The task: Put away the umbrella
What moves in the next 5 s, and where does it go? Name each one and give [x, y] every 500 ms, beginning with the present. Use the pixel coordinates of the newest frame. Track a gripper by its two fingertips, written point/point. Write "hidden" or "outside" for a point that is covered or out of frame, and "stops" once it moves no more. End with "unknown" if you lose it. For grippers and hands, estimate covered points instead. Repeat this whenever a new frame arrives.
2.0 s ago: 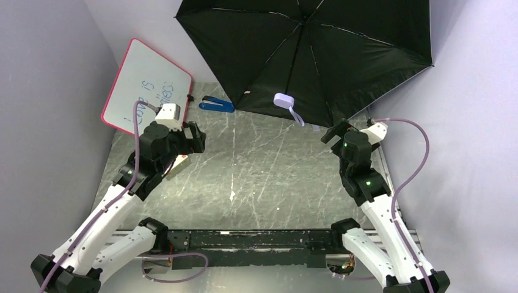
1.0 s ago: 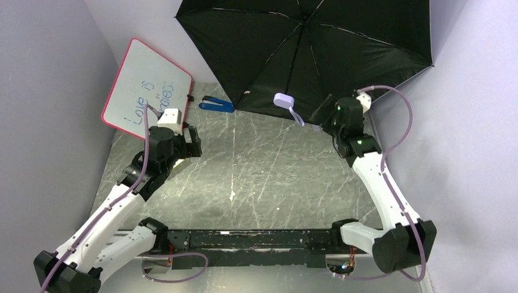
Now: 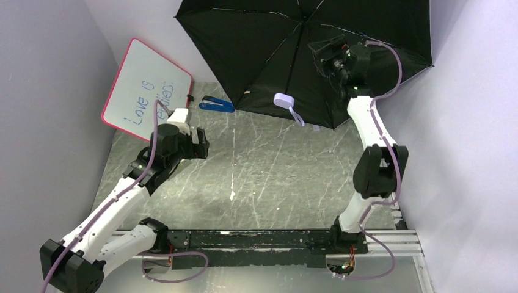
lavender umbrella with black lining: [304, 55] [304, 55] [304, 55] [302, 56] [301, 53] [297, 46] [280, 48] [285, 52] [277, 55] [265, 79] [269, 62]
robot's left gripper: [185, 140]/[208, 143] [188, 142]/[210, 144] [188, 141]/[210, 144] [189, 142]/[211, 145] [190, 139]/[212, 141] [201, 115]/[220, 119] [237, 122]/[251, 133] [256, 112]/[268, 123] [275, 107]/[279, 111] [274, 108]/[274, 109] [255, 98]/[256, 98]
robot's right gripper: [310, 45]/[315, 62] [302, 38]/[304, 55] [301, 32]/[302, 46] [291, 37]/[291, 41] [291, 39]/[291, 43] [286, 48]/[286, 48] [275, 58]/[275, 59] [270, 56]/[270, 56] [263, 60]/[263, 60] [263, 60]/[262, 60] [266, 69]/[272, 69]

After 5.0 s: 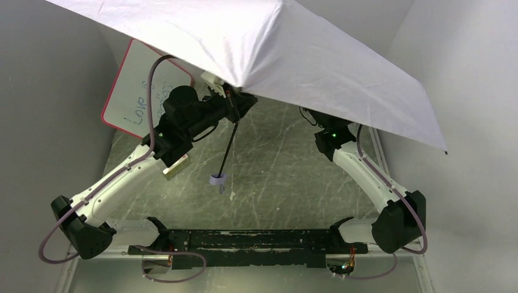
lavender umbrella with black lining: [271, 62] [271, 66] [276, 69] [279, 71] [269, 70] [266, 73] [263, 84] [261, 95] [258, 82] stops
robot's left gripper: [256, 98]/[257, 99] [249, 99]/[250, 99] [248, 106]/[249, 106] [250, 114]/[251, 114] [248, 118]/[258, 124] [261, 122]/[270, 129] [270, 124]/[275, 128] stops
robot's right gripper: [266, 68]/[272, 69] [245, 76]/[256, 76] [243, 67]/[256, 71] [247, 74]/[251, 77] [249, 78]/[250, 78] [251, 78]/[252, 79] [253, 78]/[253, 78] [255, 78]/[256, 78] [263, 83]/[268, 85] [266, 72]/[272, 75] [270, 58]/[274, 64]

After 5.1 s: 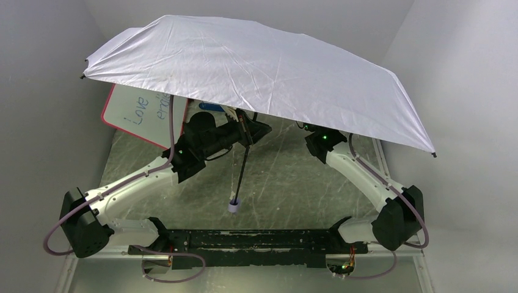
lavender umbrella with black lining: [258, 81] [260, 83] [258, 81] [253, 78] [267, 92] [269, 95] [271, 90] [280, 97] [279, 120] [274, 111] [270, 96]
robot's left gripper: [271, 128]/[271, 128] [270, 128]/[271, 128] [270, 128]/[271, 128] [269, 127]/[270, 127] [272, 137]/[273, 137] [265, 131]/[275, 138] [265, 163]/[272, 171] [262, 168]/[262, 168] [271, 161]/[271, 161] [275, 150]/[276, 151] [267, 141]/[278, 150]
robot's right gripper: [270, 57]/[274, 62] [267, 53]/[271, 58] [267, 50]/[269, 53] [265, 59]/[265, 59] [271, 96]/[272, 97] [276, 91]/[277, 92] [283, 85]/[284, 86] [285, 83]/[286, 85] [282, 100]/[283, 102] [278, 111]/[279, 113] [282, 91]/[284, 93]

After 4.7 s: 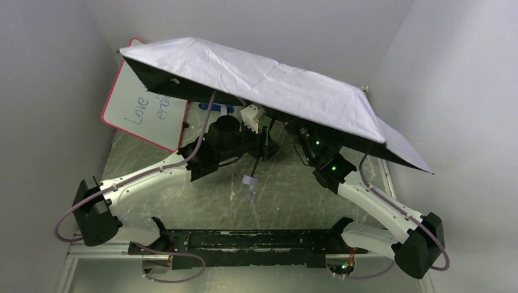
lavender umbrella with black lining: [271, 100] [269, 93] [267, 87] [275, 93] [278, 96] [268, 89] [265, 90] [272, 104] [275, 112] [277, 116] [277, 120]
robot's left gripper: [272, 140]/[283, 147] [263, 149]/[268, 154] [260, 153]/[269, 162] [260, 157]/[268, 164] [262, 158]/[262, 158] [259, 139]/[259, 139] [248, 145]/[248, 145] [249, 165]/[249, 165] [252, 165]/[253, 165] stops
robot's right gripper: [278, 101]/[279, 103] [284, 87]/[285, 90] [280, 87]/[281, 89] [280, 89]/[282, 91] [281, 89]/[283, 91] [269, 86]/[270, 88] [264, 98]/[265, 101] [265, 128]/[267, 131] [260, 141]/[270, 151] [271, 144]/[284, 155] [276, 132]/[289, 147]

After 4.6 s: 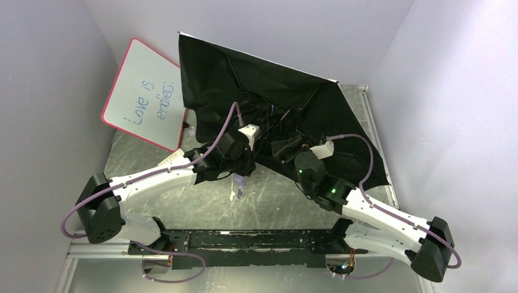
lavender umbrella with black lining: [277, 117] [277, 121] [277, 124] [276, 129] [274, 131] [274, 133] [274, 134] [275, 136] [273, 137] [272, 139] [273, 141]
robot's left gripper: [255, 167]/[256, 167] [256, 169]/[257, 169] [258, 172]/[258, 172] [258, 176]/[259, 176] [258, 177]/[262, 178] [254, 173]/[265, 178] [253, 179]/[256, 181] [255, 182]/[255, 182] [258, 182]/[258, 182] [256, 181]/[260, 183] [263, 122]/[270, 128]
robot's right gripper: [274, 142]/[288, 154] [271, 131]/[284, 145] [272, 133]/[282, 144] [271, 144]/[281, 152] [273, 151]/[286, 157] [280, 150]/[293, 152] [284, 103]/[285, 103] [297, 75]/[297, 75] [280, 141]/[280, 141] [277, 136]/[277, 136] [289, 115]/[289, 115]

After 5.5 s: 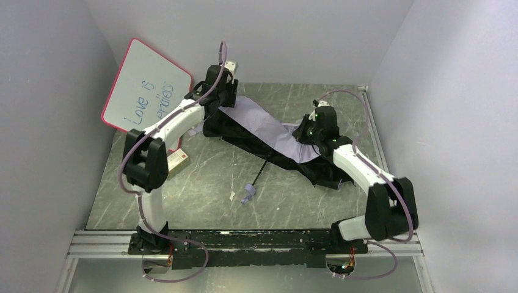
lavender umbrella with black lining: [274, 142] [278, 146] [278, 146] [278, 146] [275, 147] [273, 150] [281, 158] [289, 164] [284, 162] stops
robot's left gripper: [226, 97]/[236, 100] [250, 118]/[256, 120] [204, 89]/[210, 90] [211, 112]/[214, 113] [233, 128]/[234, 129] [252, 140]/[253, 140] [278, 157]/[278, 157] [289, 168]/[290, 169] [271, 142]/[275, 145] [254, 139]/[258, 140] [270, 147]/[273, 149]
robot's right gripper: [294, 133]/[294, 134] [291, 128]/[291, 128] [341, 127]/[341, 127] [347, 157]/[347, 157] [330, 163]/[330, 164] [306, 161]/[306, 161] [294, 154]/[294, 154] [298, 154]/[298, 154] [311, 161]/[312, 162] [315, 169]/[316, 170] [300, 179]/[300, 180]

